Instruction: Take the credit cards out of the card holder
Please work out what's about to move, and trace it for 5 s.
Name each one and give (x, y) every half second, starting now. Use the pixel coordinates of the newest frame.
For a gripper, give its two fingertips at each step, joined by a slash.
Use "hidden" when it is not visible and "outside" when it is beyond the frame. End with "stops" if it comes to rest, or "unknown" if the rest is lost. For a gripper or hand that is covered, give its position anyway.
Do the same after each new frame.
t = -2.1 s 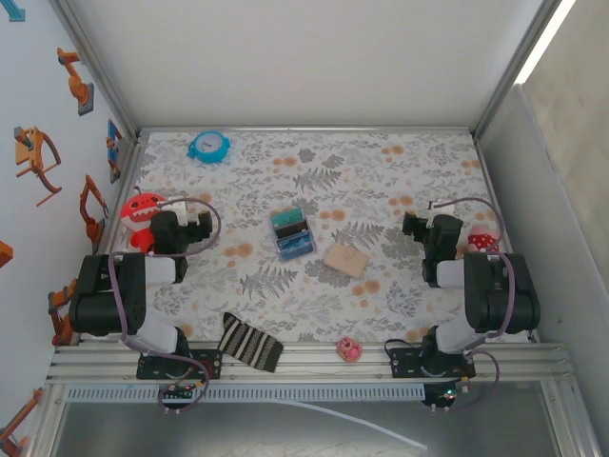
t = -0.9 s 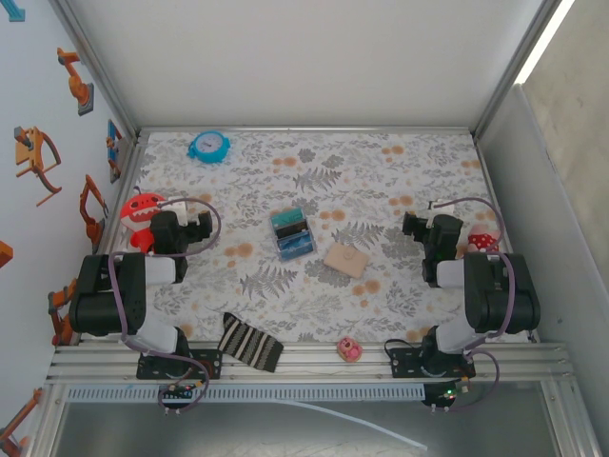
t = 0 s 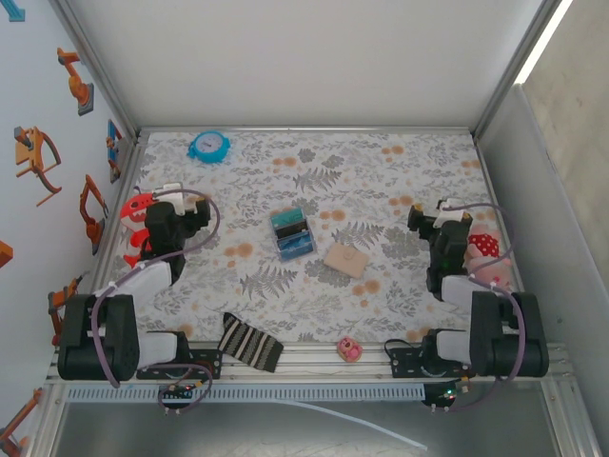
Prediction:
beige card holder: (346, 260) (346, 260) (346, 260) (343, 262) (338, 265) (333, 268) (333, 268) (332, 267) (331, 264) (328, 254) (314, 230)
robot's left gripper: (165, 200)/(199, 197) (157, 201)/(190, 191) (162, 218)/(193, 204) (173, 226)/(202, 212) (177, 230)/(205, 216) (179, 229)/(207, 215) (182, 229)/(210, 215) (185, 228)/(213, 214) (184, 228)/(212, 214) (185, 222)/(212, 207) (224, 217)/(248, 207)
robot's right gripper: (422, 205)/(456, 212) (409, 201)/(442, 209) (361, 234)/(388, 237) (345, 242)/(369, 244) (336, 253)/(355, 255) (331, 268)/(348, 269) (321, 272)/(351, 270) (320, 279)/(351, 272) (326, 274)/(345, 269) (331, 271)/(348, 267) (310, 238)/(324, 233)

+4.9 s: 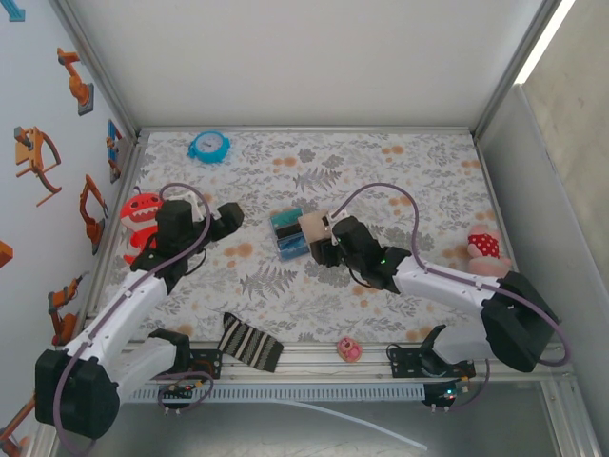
beige card holder: (318, 232) (300, 223) (286, 215) (281, 218) (276, 221) (279, 223) (283, 219) (289, 213) (290, 207) stops
robot's left gripper: (213, 219)/(238, 207) (259, 212)/(281, 210) (277, 207)/(292, 206) (283, 204)/(286, 204) (276, 207)/(279, 210) (280, 212)/(282, 215) (283, 206)/(285, 210) (275, 213)/(282, 221) (259, 216)/(272, 225) (262, 220)/(274, 229) (273, 221)/(281, 227)
robot's right gripper: (315, 243)/(329, 238) (293, 226)/(304, 221) (287, 227)/(297, 221) (282, 228)/(300, 217) (287, 228)/(304, 210) (290, 226)/(296, 217) (290, 224)/(291, 222) (296, 219)/(298, 218) (297, 213)/(299, 211) (297, 212)/(299, 211) (292, 210)/(294, 209)

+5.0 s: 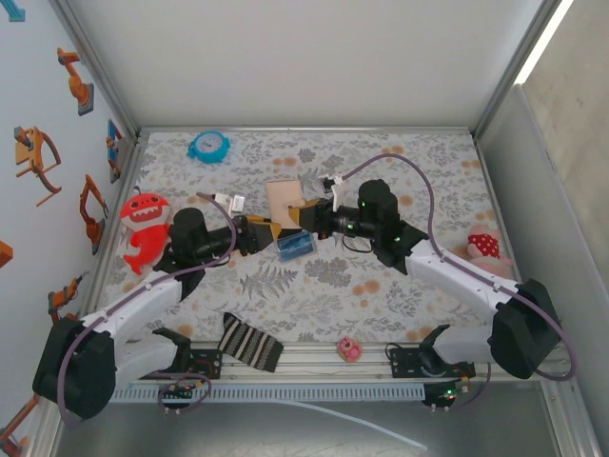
beige card holder: (286, 204) (284, 207) (287, 210) (277, 208) stops
robot's left gripper: (273, 221)/(280, 227) (278, 214)/(281, 218) (280, 216)/(282, 217) (270, 215)/(273, 216) (266, 214)/(269, 215) stops
robot's right gripper: (292, 210)/(294, 209) (290, 212)/(291, 211) (293, 214)/(296, 212) (302, 211)/(315, 207) (303, 200)/(317, 197) (281, 205)/(292, 203) (274, 203)/(285, 202) (279, 204)/(283, 204) (282, 204)/(282, 204) (289, 202)/(289, 202) (297, 203)/(297, 203)

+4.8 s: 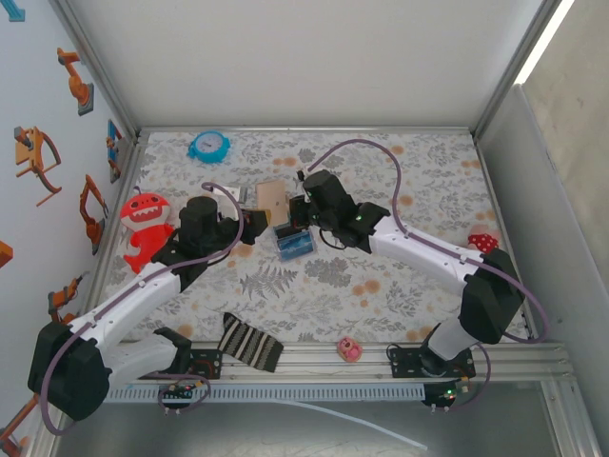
beige card holder: (272, 204) (277, 205) (282, 207) (283, 209) (283, 210) (285, 209) (288, 207) (290, 206) (295, 204) stops
robot's left gripper: (266, 211)/(269, 211) (270, 212)/(272, 212) (276, 215)/(277, 216) (275, 218)/(276, 220) (275, 219)/(276, 221) (277, 219)/(278, 221) (280, 214)/(282, 219) (287, 214)/(293, 222) (297, 210)/(306, 217) (298, 207)/(304, 210) (298, 203)/(303, 206)
robot's right gripper: (294, 203)/(294, 203) (302, 201)/(309, 200) (301, 203)/(311, 200) (300, 210)/(307, 205) (301, 213)/(305, 207) (300, 211)/(303, 206) (299, 207)/(299, 207) (308, 209)/(308, 209) (311, 209)/(311, 208) (312, 208)/(312, 208) (312, 204)/(317, 202)

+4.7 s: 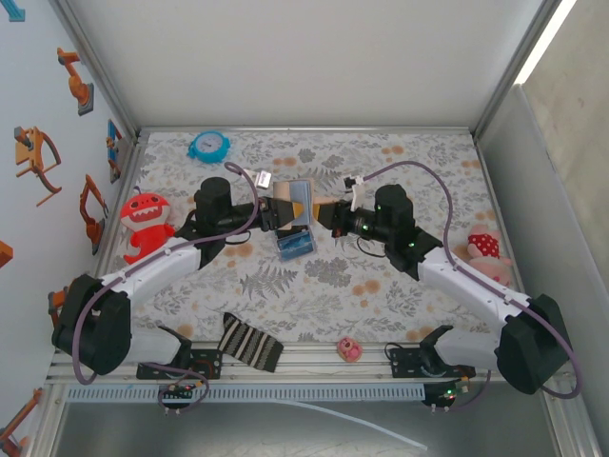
beige card holder: (294, 203) (294, 200) (294, 198) (294, 196) (293, 195) (293, 194) (293, 190) (294, 192) stops
robot's left gripper: (298, 207)/(303, 209) (297, 201)/(302, 203) (298, 200)/(302, 202) (299, 199)/(301, 201) (297, 199)/(299, 200) (297, 198)/(298, 199) (297, 195)/(298, 196) (299, 197)/(299, 198) (299, 197)/(300, 200) (293, 205)/(300, 208) (287, 206)/(291, 208)
robot's right gripper: (313, 207)/(313, 207) (310, 201)/(316, 199) (312, 200)/(316, 199) (314, 200)/(318, 199) (318, 203)/(323, 200) (320, 202)/(324, 199) (322, 203)/(326, 201) (318, 194)/(319, 192) (320, 192)/(320, 192) (320, 192)/(320, 192) (324, 195)/(324, 195)

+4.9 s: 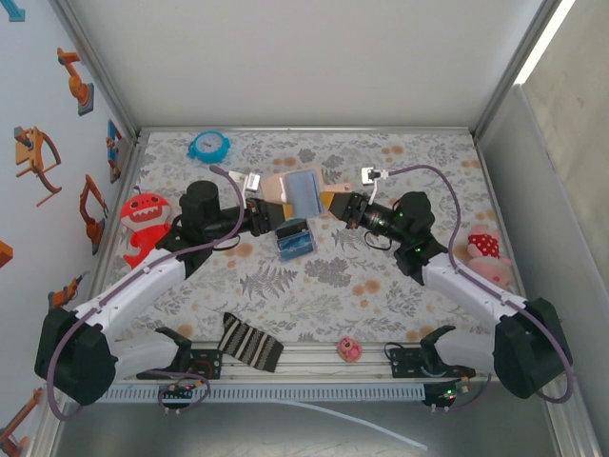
beige card holder: (296, 195) (298, 196) (301, 198) (304, 199) (308, 200) (310, 201) stops
robot's left gripper: (286, 206)/(292, 208) (291, 208)/(292, 209) (299, 208)/(301, 209) (300, 205)/(301, 206) (302, 205)/(303, 206) stops
robot's right gripper: (323, 194)/(323, 194) (326, 199)/(326, 199) (317, 200)/(317, 200) (315, 204)/(324, 202) (311, 209)/(327, 203) (310, 212)/(329, 205) (308, 214)/(329, 206) (313, 213)/(329, 208) (320, 208)/(335, 204) (314, 216)/(336, 207) (316, 222)/(341, 210)

